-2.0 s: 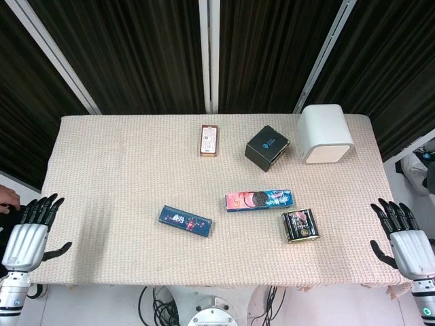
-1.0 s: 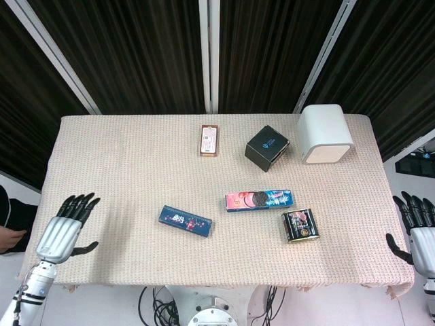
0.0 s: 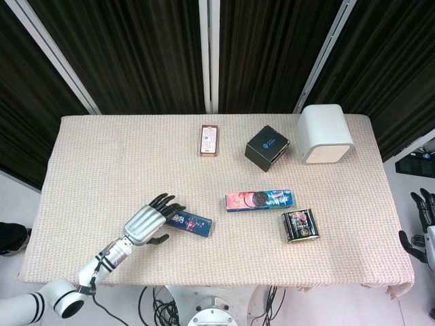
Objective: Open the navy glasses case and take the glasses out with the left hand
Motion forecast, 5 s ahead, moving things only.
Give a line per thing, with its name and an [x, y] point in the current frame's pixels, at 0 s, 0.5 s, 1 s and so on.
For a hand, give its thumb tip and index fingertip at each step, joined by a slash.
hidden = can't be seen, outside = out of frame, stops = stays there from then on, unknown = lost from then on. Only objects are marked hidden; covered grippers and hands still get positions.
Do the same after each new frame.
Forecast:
navy glasses case: [185, 221] [185, 221] [185, 221] [185, 221] [186, 221] [185, 219] [184, 219] [184, 219] [183, 215] [183, 211] [183, 211]
left robot hand: [169, 236]/[186, 207] [175, 232]/[190, 209] [175, 228]/[189, 208] [176, 228]/[188, 209] [178, 228]/[186, 212] [177, 228]/[183, 214] [174, 228]/[181, 212] [171, 224]/[178, 209] [171, 211]/[176, 193] [167, 210]/[173, 178] [168, 229]/[176, 191]

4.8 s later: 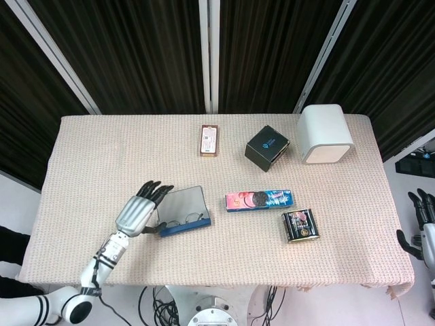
navy glasses case: [183, 211] [183, 211] [182, 212] [180, 220] [179, 230] [179, 230] [179, 230] [171, 226] [158, 220] [153, 219] [153, 219]
wire-framed glasses: [183, 221] [183, 221] [183, 222] [184, 228] [186, 234] [186, 234] hidden hidden [164, 221] stops
left robot hand: [166, 223]/[173, 186] [171, 237]/[179, 199] [173, 248]/[182, 209] [175, 257]/[187, 218] [180, 257]/[195, 219] [200, 252]/[217, 217] [207, 250]/[228, 221] [199, 237]/[214, 205] [186, 221]/[196, 188] [187, 210]/[197, 181] [183, 207]/[199, 189]

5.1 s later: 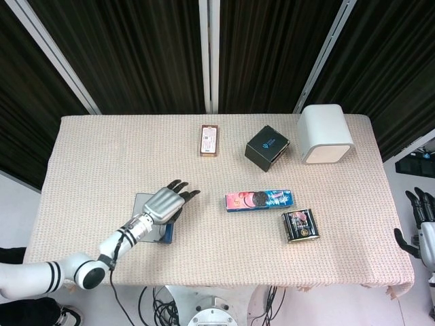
navy glasses case: [153, 219] [150, 222] [142, 230] [137, 242] [137, 252] [138, 252] [138, 253] [138, 253] [138, 253] [139, 250] [140, 245]
wire-framed glasses: [163, 221] [160, 221] [150, 225] [143, 231] [139, 238] [139, 238] [139, 238] [139, 238] [139, 238] [140, 235] [141, 231]
left robot hand: [181, 207]/[200, 192] [171, 206]/[187, 189] [153, 208]/[168, 186] [138, 216]/[151, 192] [132, 227]/[146, 202] [137, 235]/[148, 204] [139, 240]/[147, 214] [139, 237]/[143, 221] [140, 235]/[143, 221] [141, 232]/[143, 222] [143, 227]/[145, 219]
right robot hand: [396, 228]/[406, 191] [395, 228]/[404, 190] [391, 227]/[400, 190] [388, 227]/[395, 189] stops

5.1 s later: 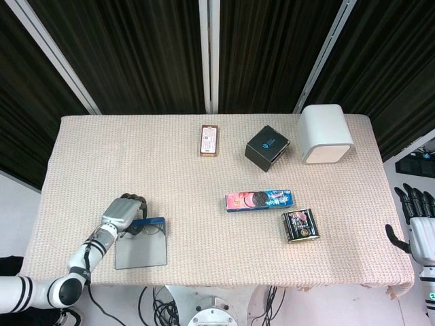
navy glasses case: [141, 244] [147, 231] [150, 223] [152, 215] [153, 209] [153, 204] [153, 201] [148, 195] stops
wire-framed glasses: [141, 230] [148, 219] [151, 216] [152, 215] [152, 211] [151, 209] [150, 212] [149, 206] stops
left robot hand: [143, 226]/[145, 218] [149, 216]/[151, 207] [152, 210]/[155, 201] [154, 203]/[156, 195] [155, 197]/[157, 189] [155, 193]/[156, 185] [156, 187]/[158, 180] [150, 179]/[152, 168] [153, 183]/[157, 160] [147, 204]/[150, 186] [147, 212]/[149, 197]

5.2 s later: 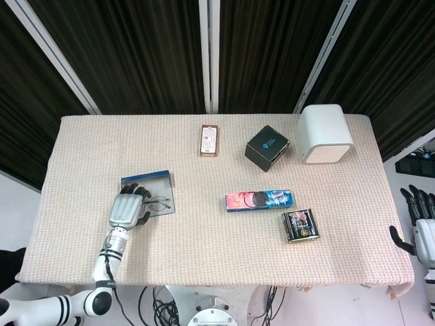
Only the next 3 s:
wire-framed glasses: [149, 206] [148, 208] [150, 213] [156, 227] [162, 242] stops
left robot hand: [149, 212]/[150, 198] [148, 208]/[147, 203] [150, 212]/[150, 206] [156, 224]/[156, 220] [161, 241]/[164, 225] [161, 246]/[169, 212] [157, 244]/[166, 209]

